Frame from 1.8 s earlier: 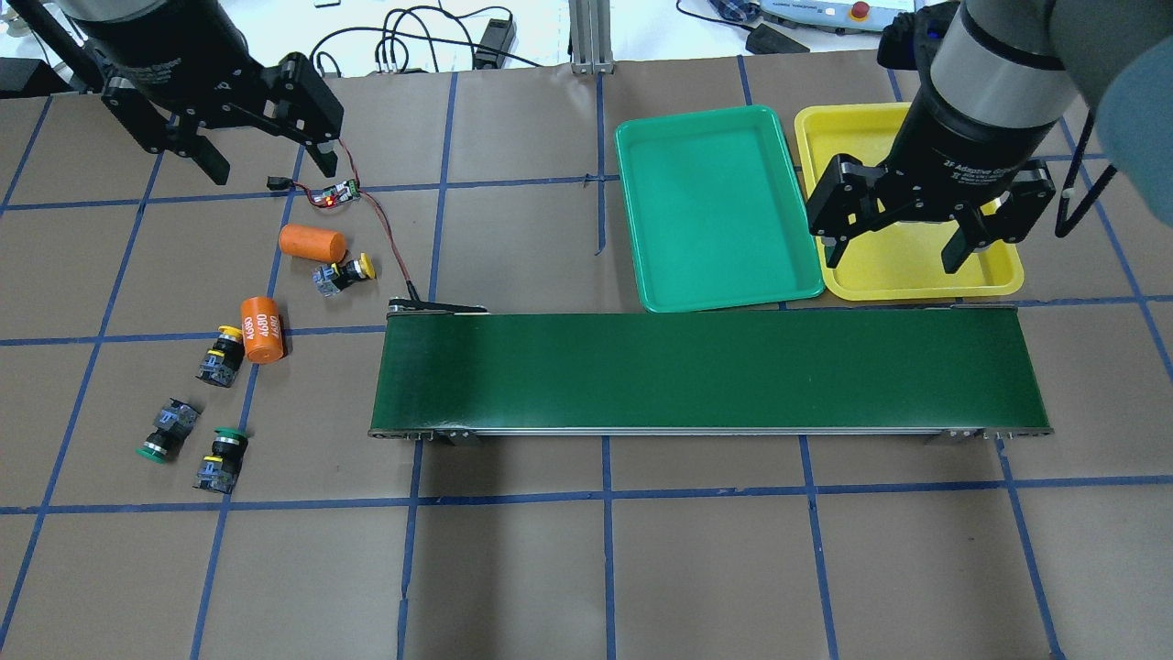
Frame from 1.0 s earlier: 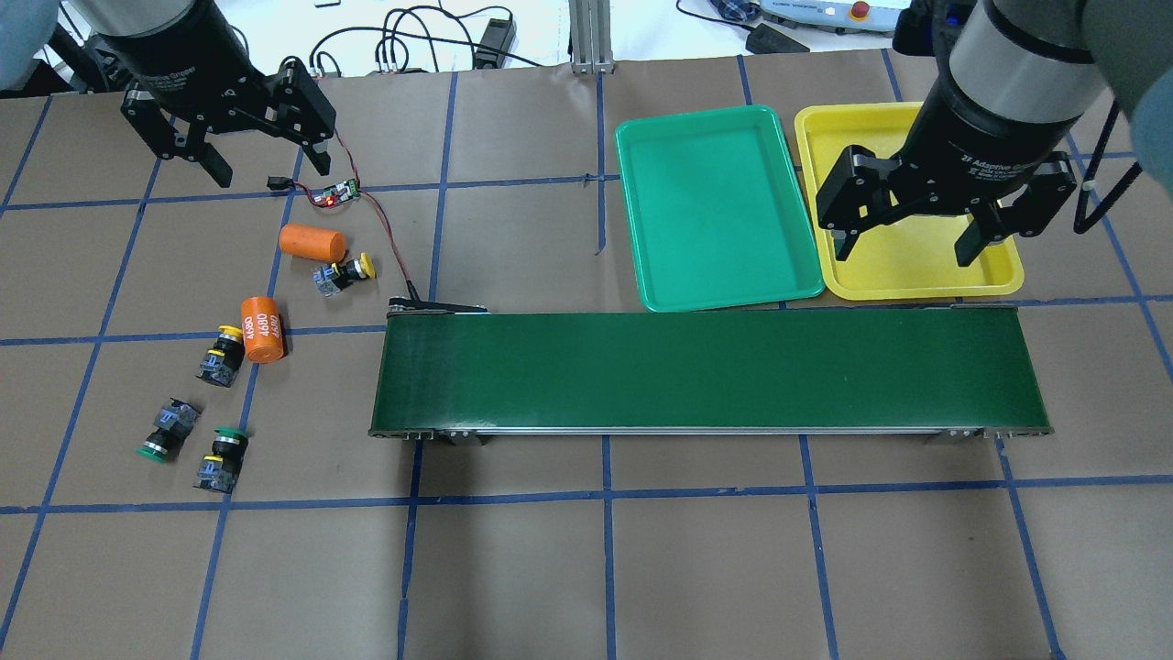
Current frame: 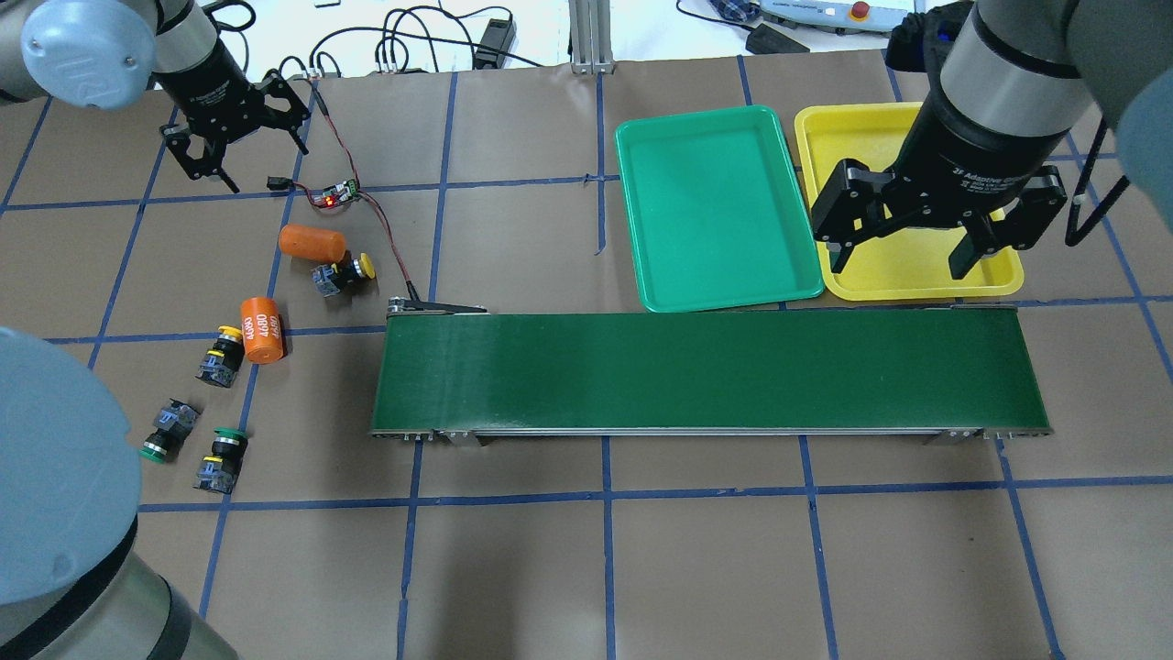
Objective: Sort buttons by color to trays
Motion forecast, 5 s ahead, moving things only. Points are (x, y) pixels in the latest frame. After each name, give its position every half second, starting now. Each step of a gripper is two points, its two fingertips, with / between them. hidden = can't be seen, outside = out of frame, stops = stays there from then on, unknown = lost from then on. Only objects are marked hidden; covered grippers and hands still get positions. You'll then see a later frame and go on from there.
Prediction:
plain orange cylinder: (312, 244) (312, 244) (312, 244) (310, 247) (303, 233) (340, 276) (388, 322) (444, 347) (462, 354) (480, 358) (495, 358)
robot's left gripper: (238, 187)/(301, 152) (254, 221)/(305, 181) (284, 255)/(329, 218) (279, 264)/(322, 231) (286, 244)/(312, 225) (303, 273)/(330, 250) (372, 341)/(392, 311) (425, 368)/(441, 335) (417, 375)/(446, 316) (310, 352)/(357, 300) (255, 299)/(302, 249)
robot's right gripper: (838, 264)/(947, 270) (838, 266)/(947, 271) (839, 268)/(947, 273) (836, 282)/(943, 286) (836, 283)/(943, 288) (835, 284)/(942, 288) (834, 283)/(940, 288) (836, 285)/(942, 290) stops

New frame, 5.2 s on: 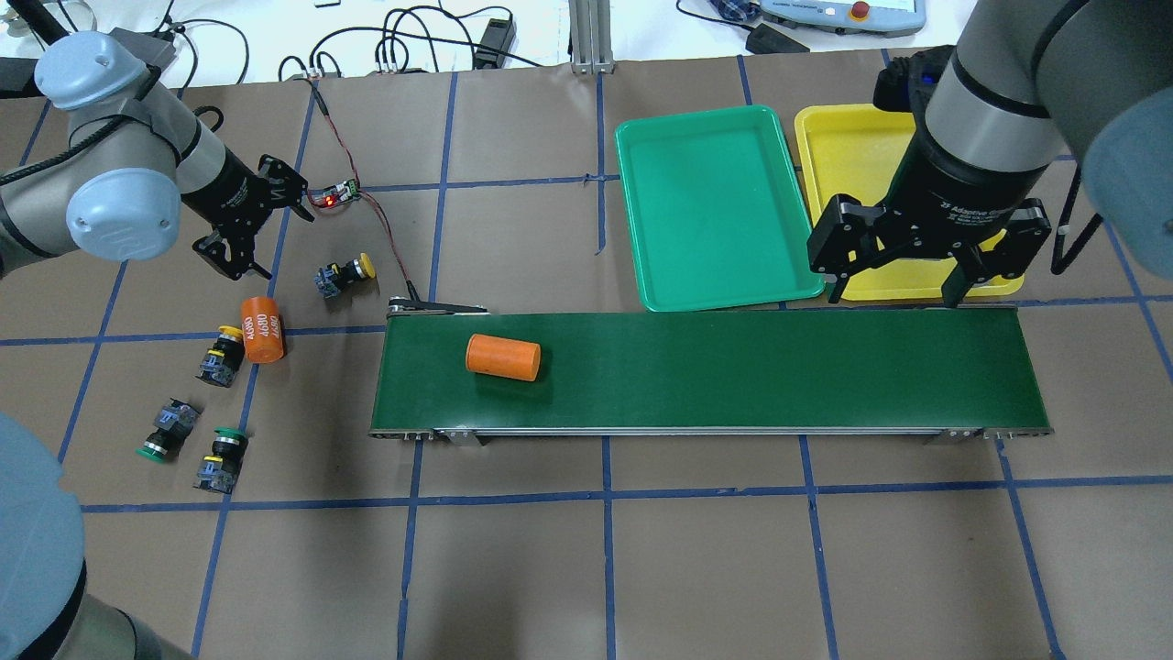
plain orange cylinder: (502, 358) (515, 358) (532, 358) (547, 358) (563, 358) (579, 358) (601, 358) (616, 358) (631, 359) (646, 359) (664, 359)
yellow push button: (345, 273) (345, 273) (345, 273) (345, 275) (343, 275) (357, 288) (397, 329) (418, 346) (432, 349) (446, 352) (464, 352)
robot's left gripper: (268, 275)/(306, 222) (305, 287)/(335, 236) (323, 300)/(352, 254) (333, 300)/(358, 263) (338, 287)/(350, 270) (355, 306)/(372, 290) (393, 338)/(417, 332) (411, 349)/(435, 350) (418, 350)/(449, 351) (366, 290)/(441, 289) (267, 260)/(332, 229)

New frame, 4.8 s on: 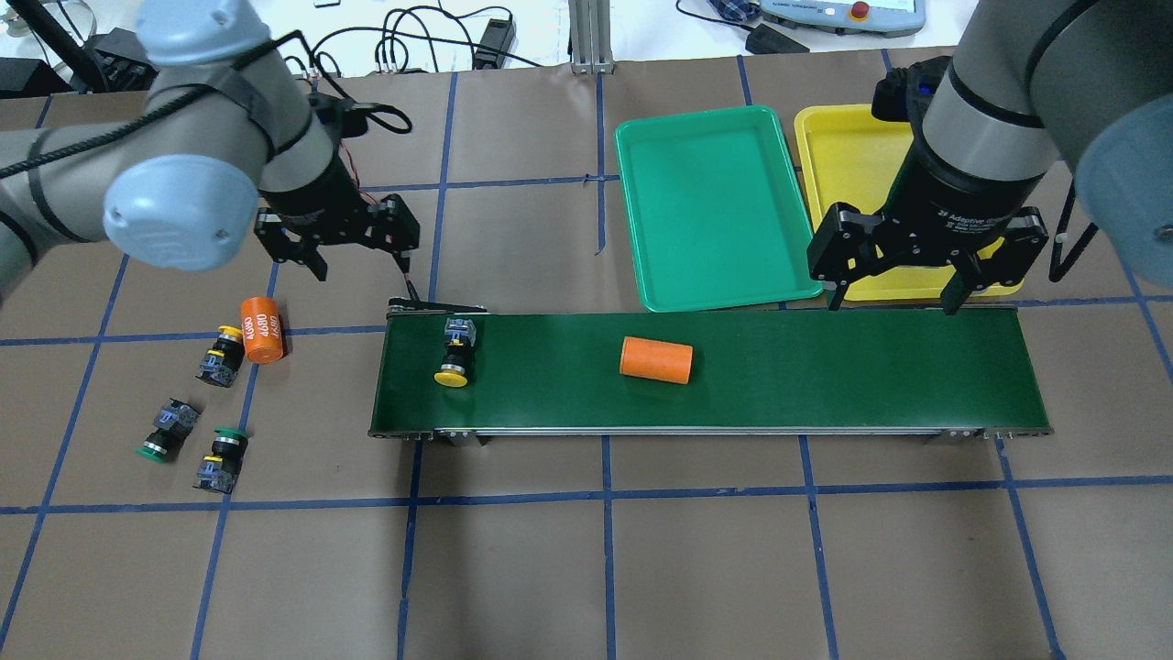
plain orange cylinder: (656, 359) (679, 359) (697, 359) (715, 359) (732, 359) (748, 359) (759, 359) (778, 359) (802, 359) (820, 359) (838, 359)
yellow push button: (456, 352) (478, 352) (496, 352) (513, 352) (530, 352) (545, 352) (555, 352) (572, 352) (595, 352) (613, 352) (631, 352)
orange cylinder marked 4680: (262, 328) (262, 328) (262, 326) (262, 324) (270, 319) (326, 296) (392, 317) (442, 341) (462, 357) (472, 360) (479, 362)
robot's left gripper: (284, 263)/(354, 242) (249, 289)/(307, 256) (240, 322)/(300, 296) (242, 345)/(298, 324) (254, 333)/(287, 320) (322, 317)/(348, 291) (425, 353)/(442, 322) (445, 374)/(457, 342) (458, 383)/(469, 351) (470, 387)/(479, 355) (454, 382)/(473, 332)
robot's right gripper: (835, 302)/(940, 306) (839, 305)/(944, 309) (845, 304)/(951, 307) (842, 305)/(948, 308) (836, 294)/(941, 297) (835, 293)/(939, 296) (834, 292)/(937, 295) (823, 291)/(922, 295) (783, 301)/(873, 309) (751, 308)/(836, 315) (715, 313)/(796, 323)

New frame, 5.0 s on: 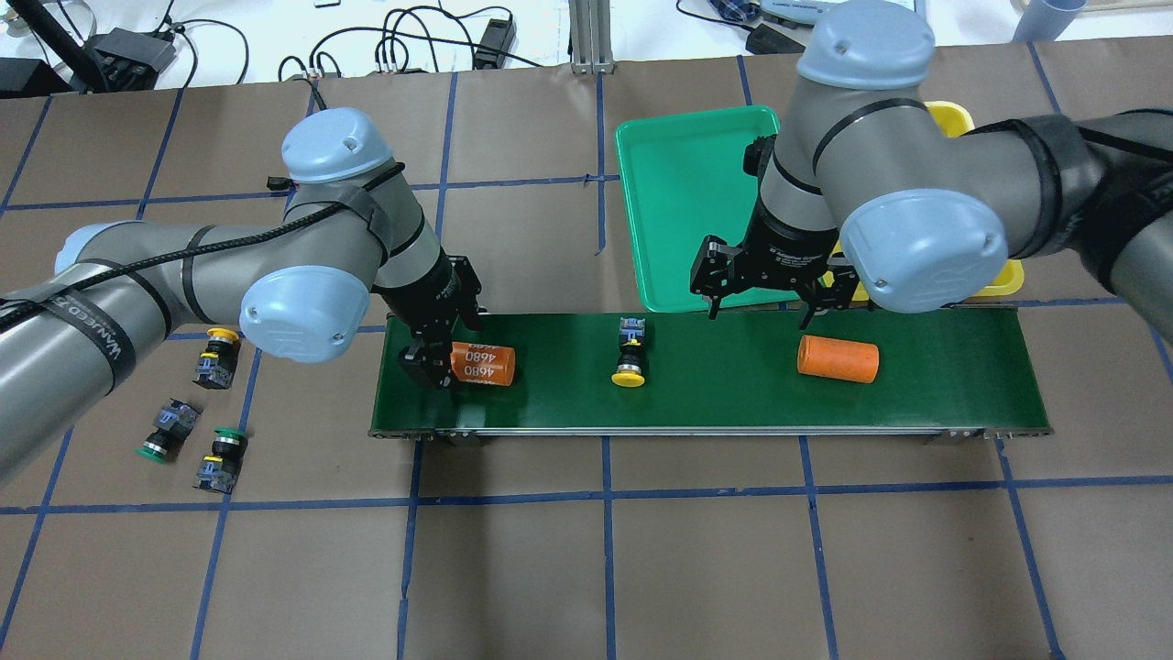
plain orange cylinder: (838, 359) (852, 359) (868, 359) (885, 359) (897, 358) (919, 358) (936, 358) (955, 358) (971, 358) (986, 358) (1007, 356)
yellow push button: (630, 352) (644, 352) (659, 352) (676, 353) (683, 353) (733, 311) (816, 257) (909, 228) (924, 218) (925, 213) (920, 224)
orange cylinder marked 4680: (478, 363) (493, 353) (508, 351) (522, 361) (534, 359) (555, 357) (571, 356) (590, 356) (605, 356) (620, 356) (637, 356)
yellow push button: (218, 358) (218, 358) (218, 358) (218, 358) (218, 358) (218, 358) (218, 358) (243, 337) (354, 332) (420, 355) (444, 374)
robot's left gripper: (456, 384)/(474, 336) (355, 349)/(394, 289) (183, 350)/(244, 302) (137, 328)/(205, 304) (167, 337)/(229, 331) (186, 358)/(241, 360) (207, 369)/(233, 369) (236, 346)/(258, 340) (345, 341)/(369, 336) (420, 366)/(445, 366) (435, 383)/(460, 383)
robot's right gripper: (718, 313)/(799, 322) (675, 324)/(753, 335) (659, 335)/(733, 345) (649, 345)/(719, 352) (673, 351)/(698, 354) (705, 309)/(731, 310) (823, 246)/(850, 248) (895, 225)/(921, 223) (911, 216)/(936, 214) (914, 210)/(937, 208) (907, 213)/(953, 210)

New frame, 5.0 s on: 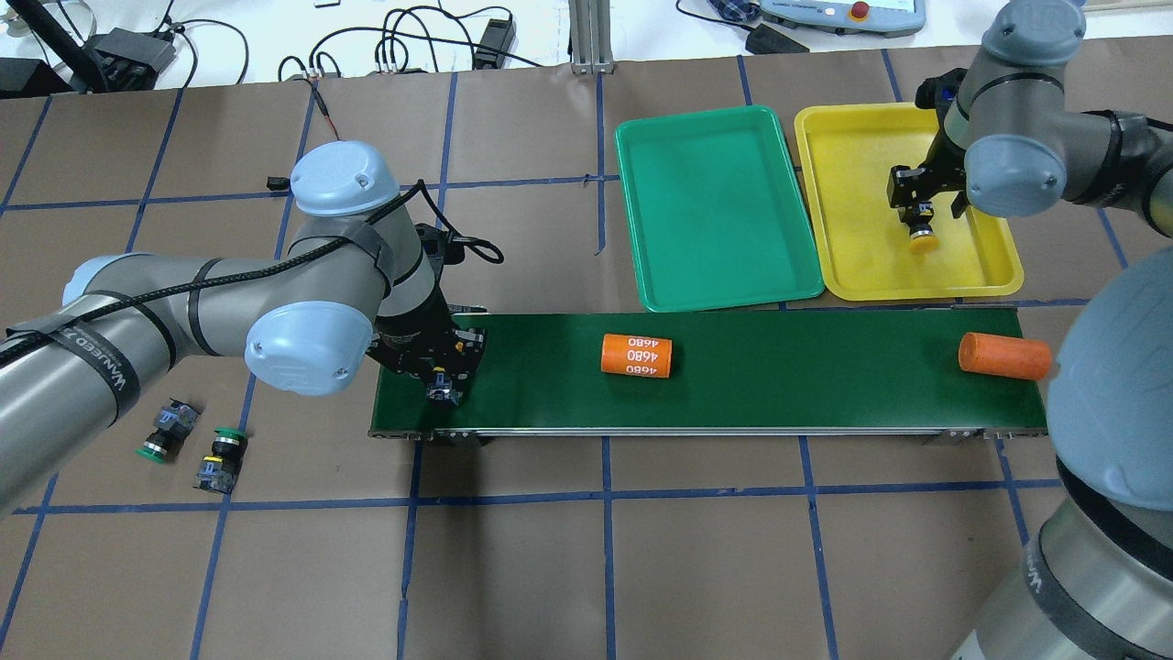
plain orange cylinder: (1006, 356) (1018, 356) (1042, 358) (1085, 392) (1111, 412) stops
orange cylinder marked 4680: (636, 356) (649, 356) (668, 356) (686, 356) (703, 356) (718, 356) (737, 356) (756, 354) (770, 354) (789, 354) (809, 354)
yellow push button: (444, 374) (457, 372) (478, 370) (494, 370) (510, 370) (525, 370) (544, 370) (562, 370) (575, 370) (594, 369) (613, 368)
green push button: (222, 460) (222, 460) (222, 460) (222, 460) (222, 460) (222, 460) (222, 460) (233, 447) (289, 384) (369, 370) (431, 363)
robot's left gripper: (434, 384)/(459, 384) (410, 350)/(473, 349) (327, 356)/(398, 354) (238, 409)/(304, 413) (210, 427)/(272, 435) (195, 442)/(258, 449) (200, 471)/(257, 474) (227, 462)/(249, 463) (309, 375)/(332, 374) (396, 353)/(420, 351) (421, 381)/(448, 379)
robot's right gripper: (908, 214)/(951, 211) (912, 202)/(984, 197) (940, 205)/(1025, 202) (934, 243)/(1024, 242) (924, 256)/(1013, 255) (921, 251)/(1010, 249) (922, 242)/(1011, 239) (921, 240)/(1010, 237) (919, 239)/(1007, 236) (916, 243)/(1003, 240) (885, 247)/(970, 246)

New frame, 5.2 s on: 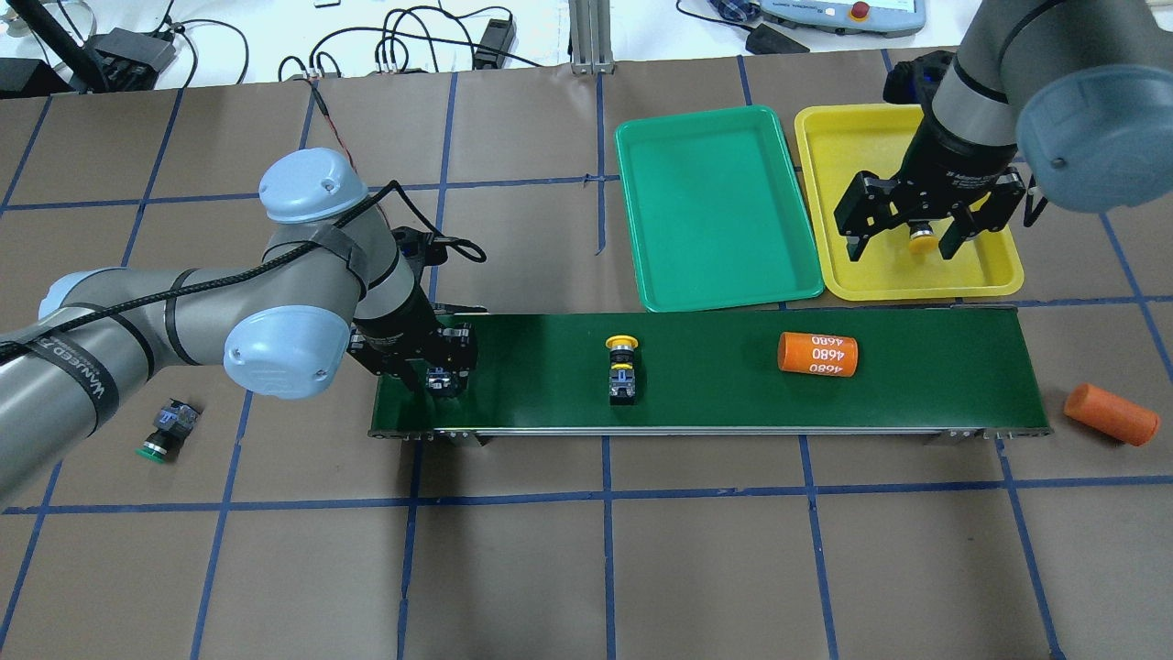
orange cylinder marked 4680: (817, 354) (836, 354) (853, 354) (870, 354) (886, 354) (900, 353) (912, 352) (932, 352) (953, 352) (968, 352) (982, 352)
yellow push button: (621, 368) (640, 368) (656, 368) (672, 368) (688, 368) (702, 369) (714, 370) (767, 304) (824, 232) (852, 231) (878, 231)
green push button: (444, 367) (460, 363) (476, 363) (492, 363) (507, 363) (520, 363) (532, 363) (552, 362) (572, 361) (586, 361) (599, 361)
green push button: (169, 431) (169, 431) (169, 431) (169, 431) (169, 431) (169, 431) (169, 431) (245, 403) (329, 373) (398, 383) (464, 394)
robot's left gripper: (420, 384)/(459, 382) (354, 349)/(426, 342) (199, 365)/(263, 356) (162, 392)/(223, 392) (146, 413)/(205, 415) (156, 432)/(212, 435) (176, 429)/(197, 431) (217, 396)/(239, 397) (328, 373)/(351, 369) (433, 386)/(458, 380) (459, 390)/(483, 385)
robot's right gripper: (856, 254)/(941, 252) (806, 275)/(888, 279) (753, 295)/(834, 301) (690, 313)/(767, 320) (673, 338)/(747, 344) (674, 362)/(744, 367) (698, 375)/(722, 377) (715, 326)/(741, 328) (805, 238)/(831, 240) (855, 232)/(879, 232) (869, 238)/(893, 238)

